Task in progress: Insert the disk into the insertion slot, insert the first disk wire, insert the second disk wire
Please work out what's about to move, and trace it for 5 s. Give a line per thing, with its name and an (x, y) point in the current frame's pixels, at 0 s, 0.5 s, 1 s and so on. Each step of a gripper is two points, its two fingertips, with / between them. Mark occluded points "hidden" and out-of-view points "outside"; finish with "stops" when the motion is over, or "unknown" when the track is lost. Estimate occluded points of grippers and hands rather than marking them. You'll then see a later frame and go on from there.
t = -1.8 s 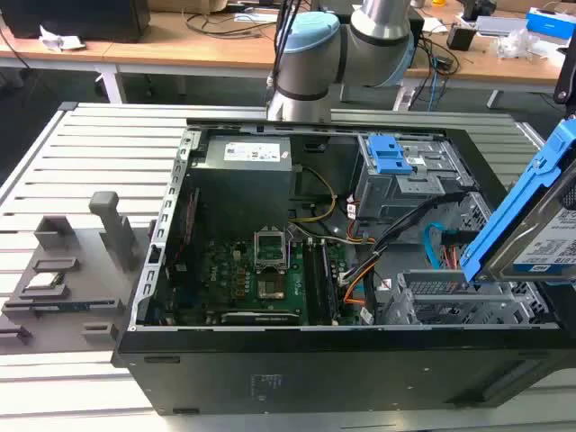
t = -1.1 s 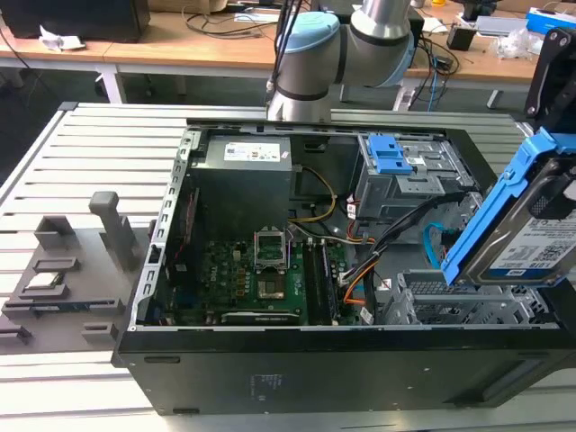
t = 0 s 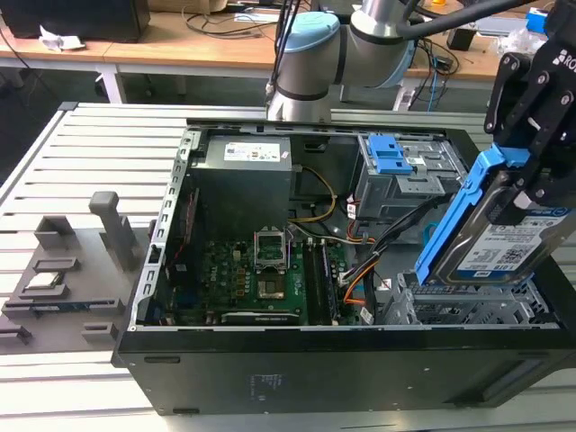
hard disk in blue caddy: (505, 222) (498, 226) (494, 229) (490, 232) (483, 242) (478, 250) (473, 258) (461, 276) (448, 297) (443, 306) (443, 306)
black Robotiq gripper: (503, 220)/(498, 202) (496, 224)/(491, 205) (491, 228)/(486, 209) (487, 232)/(482, 213) (480, 242)/(476, 223) (474, 252)/(470, 233) (468, 259)/(465, 241) (464, 260)/(461, 244) (460, 259)/(458, 246) stops

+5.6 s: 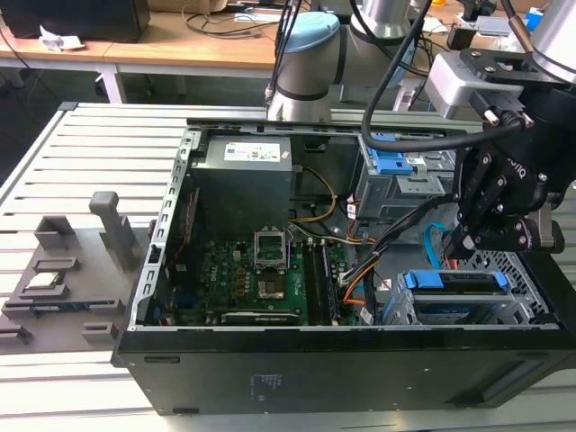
black Robotiq gripper: (457, 257)/(455, 247) (457, 259)/(455, 249) (457, 263)/(455, 254) (470, 261)/(468, 252) (476, 250)/(474, 241) (474, 232)/(470, 220) (476, 237)/(468, 214) (475, 241)/(467, 218) (473, 246)/(466, 225) (473, 251)/(468, 237) (474, 259)/(471, 250)

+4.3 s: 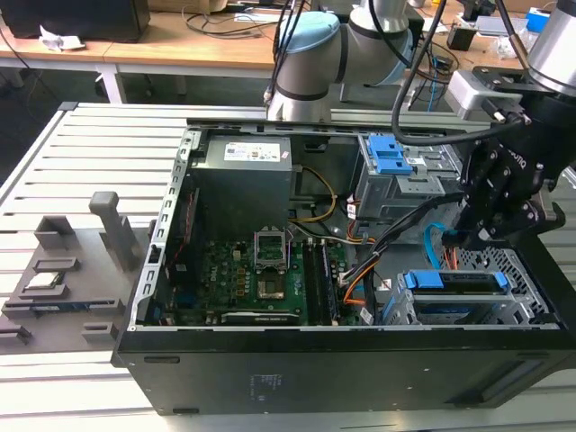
red and orange power cable with black connector: (455, 249) (457, 252) (459, 256) (461, 259) stops
black Robotiq gripper: (472, 248)/(466, 232) (474, 256)/(470, 245) (477, 265)/(474, 256) (479, 273)/(476, 264) (480, 277)/(477, 269) stops

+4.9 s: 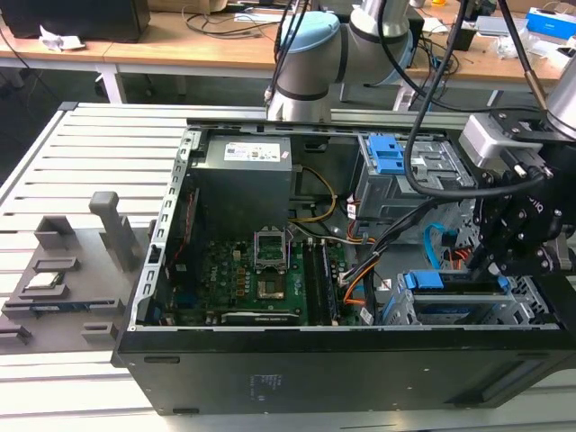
black Robotiq gripper: (481, 284)/(478, 274) (488, 267)/(485, 258) (496, 252)/(492, 243) (503, 242)/(499, 233) (500, 241)/(494, 229) (494, 243)/(487, 228) (487, 245)/(479, 226) (481, 247)/(471, 224) (473, 248)/(464, 227) (464, 248)/(458, 231) (456, 249)/(451, 235)

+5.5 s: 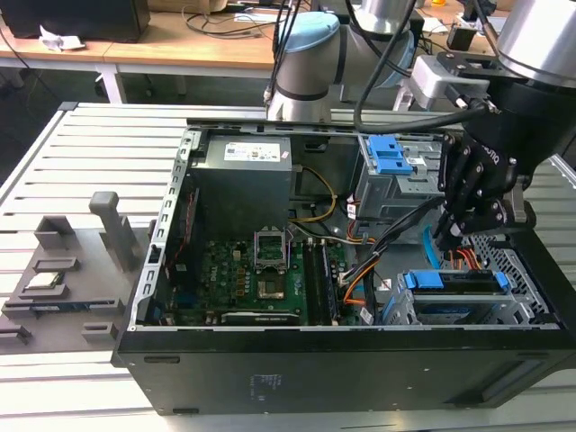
blue SATA data cable: (435, 245) (439, 247) (443, 250) (446, 251) stops
black Robotiq gripper: (447, 249)/(445, 239) (453, 259)/(450, 249) (459, 268)/(456, 259) (463, 275)/(460, 267) (463, 277)/(461, 269) (463, 279)/(460, 269) (463, 281)/(460, 268) (471, 269)/(466, 253) (482, 249)/(477, 234) (486, 242)/(481, 228) (488, 239)/(482, 226)

